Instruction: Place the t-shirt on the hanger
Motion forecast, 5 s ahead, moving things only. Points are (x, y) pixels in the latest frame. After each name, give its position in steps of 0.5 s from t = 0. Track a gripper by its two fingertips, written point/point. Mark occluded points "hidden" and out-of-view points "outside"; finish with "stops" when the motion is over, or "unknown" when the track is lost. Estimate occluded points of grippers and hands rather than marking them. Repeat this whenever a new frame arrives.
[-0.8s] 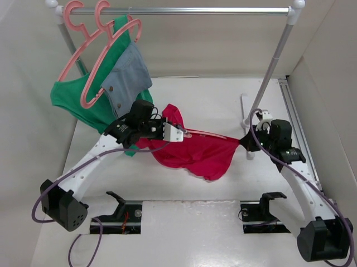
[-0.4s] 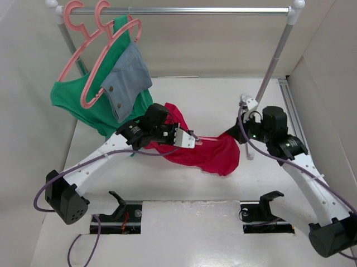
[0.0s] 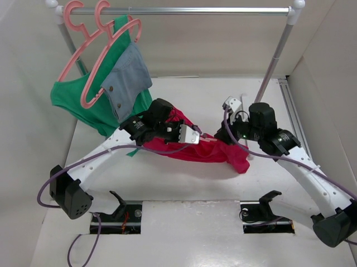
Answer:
red t-shirt: (196, 145) (196, 145) (196, 145) (196, 146) (206, 150) (210, 151) (215, 147) (219, 138) (236, 106) (246, 86) (247, 82)
pink plastic hanger: (202, 140) (203, 141) (202, 139) (202, 136) (208, 137) (211, 135) (218, 125) (227, 106) (249, 64) (264, 38) (269, 32)
robot's left gripper: (186, 135)/(185, 137) (188, 139)/(188, 141) (187, 139)/(187, 141) (186, 135)/(185, 136) (184, 131)/(184, 133) (178, 118)/(179, 128) (169, 99)/(179, 116) (182, 88)/(190, 107) (168, 90)/(181, 109) (164, 117)/(175, 135) (162, 117)/(173, 136)
robot's right gripper: (214, 135)/(217, 132) (215, 137)/(221, 125) (207, 147)/(210, 138) (206, 141)/(206, 141) (215, 142)/(216, 141) (217, 140)/(218, 140) (224, 131)/(224, 131) (225, 121)/(225, 120) (271, 62)/(272, 62) (266, 48)/(267, 48) (270, 45)/(270, 44)

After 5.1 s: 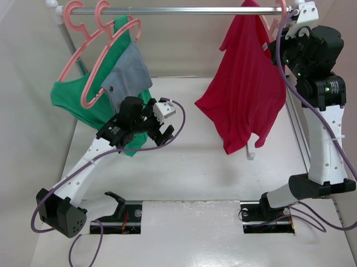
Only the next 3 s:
red t-shirt: (247, 81) (247, 78) (252, 86) stops
robot's left gripper: (162, 117)/(173, 136) (161, 117)/(173, 135) (162, 119)/(173, 138) (158, 124)/(169, 143) (145, 138)/(160, 154) (140, 136)/(156, 149) (136, 134)/(154, 147)
robot's right gripper: (272, 43)/(272, 43) (273, 43)/(274, 42) (263, 56)/(285, 50) (273, 78)/(304, 62) (228, 152)/(239, 138) (227, 168)/(240, 161) (228, 167)/(242, 161)

